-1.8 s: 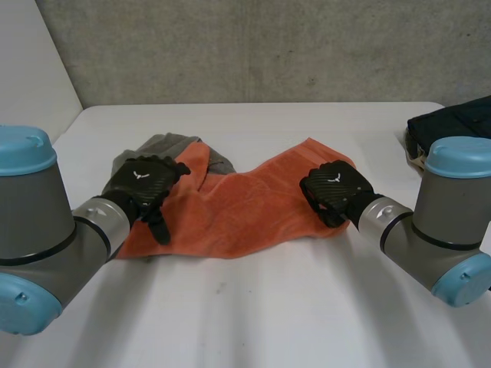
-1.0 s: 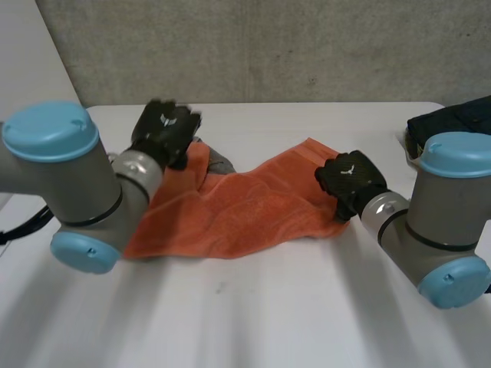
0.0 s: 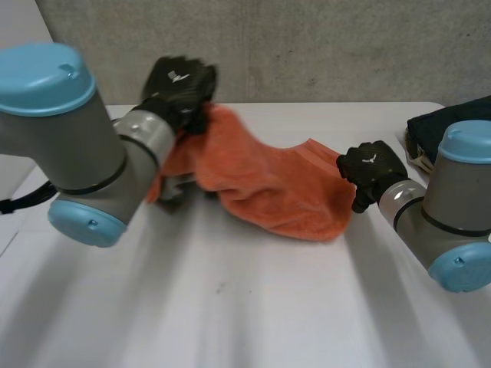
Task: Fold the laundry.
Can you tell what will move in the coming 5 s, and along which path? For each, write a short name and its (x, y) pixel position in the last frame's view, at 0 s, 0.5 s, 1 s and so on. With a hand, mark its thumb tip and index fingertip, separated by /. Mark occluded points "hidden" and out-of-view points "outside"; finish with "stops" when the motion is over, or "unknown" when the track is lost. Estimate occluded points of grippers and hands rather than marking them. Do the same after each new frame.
orange towel: (259, 175) (299, 216) (299, 216) (306, 198) (305, 210) (289, 224) (275, 230) (275, 230) (257, 180) (217, 160) (176, 140)
gray towel: (180, 170) (213, 192) (213, 192) (213, 183) (110, 165) (64, 161) (71, 165) stops
left robot hand: (199, 129)/(210, 103) (256, 187)/(277, 110) (173, 189)/(202, 139) (178, 157)/(191, 132) (81, 129)/(91, 109) (52, 133)/(63, 88) (104, 187)/(123, 119) (189, 283)/(206, 219) (164, 104)/(169, 86) (147, 87)/(153, 68) (129, 71)/(137, 51)
right robot hand: (357, 210)/(343, 176) (365, 202)/(350, 154) (313, 241)/(293, 212) (333, 175)/(321, 152) (324, 184)/(311, 161) (277, 201)/(251, 154) (308, 162)/(279, 86) (323, 192)/(277, 147) (317, 90)/(298, 48) (280, 138)/(260, 87) (243, 186)/(222, 127)

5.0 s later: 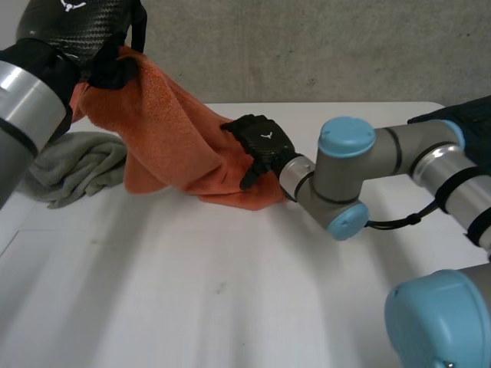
orange towel: (176, 140) (167, 157) (189, 172) (210, 186) (228, 198) (231, 200) (235, 202) (237, 198) (245, 151) (242, 74) (226, 61)
left robot hand: (129, 71)/(137, 51) (106, 83)/(112, 67) (117, 129)/(125, 112) (129, 175)/(138, 157) (134, 215)/(145, 195) (116, 230)/(129, 202) (98, 246)/(114, 209) (102, 223)/(112, 196) (64, 107)/(69, 83) outside (75, 48)/(77, 29)
right robot hand: (243, 186)/(222, 127) (265, 168)/(242, 104) (282, 184)/(264, 137) (299, 200)/(285, 169) (316, 212)/(305, 194) (330, 207)/(320, 189) (345, 203)/(334, 184) (360, 197)/(351, 180) (428, 90)/(429, 72) outside (420, 14)/(422, 0)

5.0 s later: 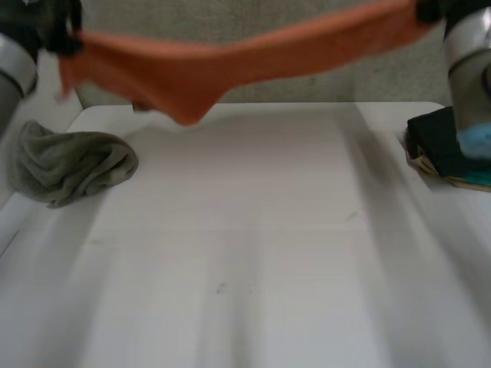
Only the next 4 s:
orange towel: (226, 61) (241, 171) (239, 166) (248, 152) (257, 137) (265, 123) (257, 38) (281, 178) (285, 228)
left robot hand: (75, 48)/(77, 29) (111, 210)/(119, 189) (90, 195)/(98, 176) (96, 156)/(104, 134) (103, 117)/(109, 92) (109, 78)/(115, 50) (97, 52)/(98, 34) (124, 214)/(137, 196) (117, 229)/(138, 212)
right robot hand: (420, 14)/(422, 0) (391, 176)/(385, 163) (396, 179)/(390, 166) (405, 145)/(400, 127) (413, 110)/(410, 89) (422, 75)/(420, 51) (440, 43)/(443, 21) (459, 213)/(439, 192) (465, 219)/(442, 199)

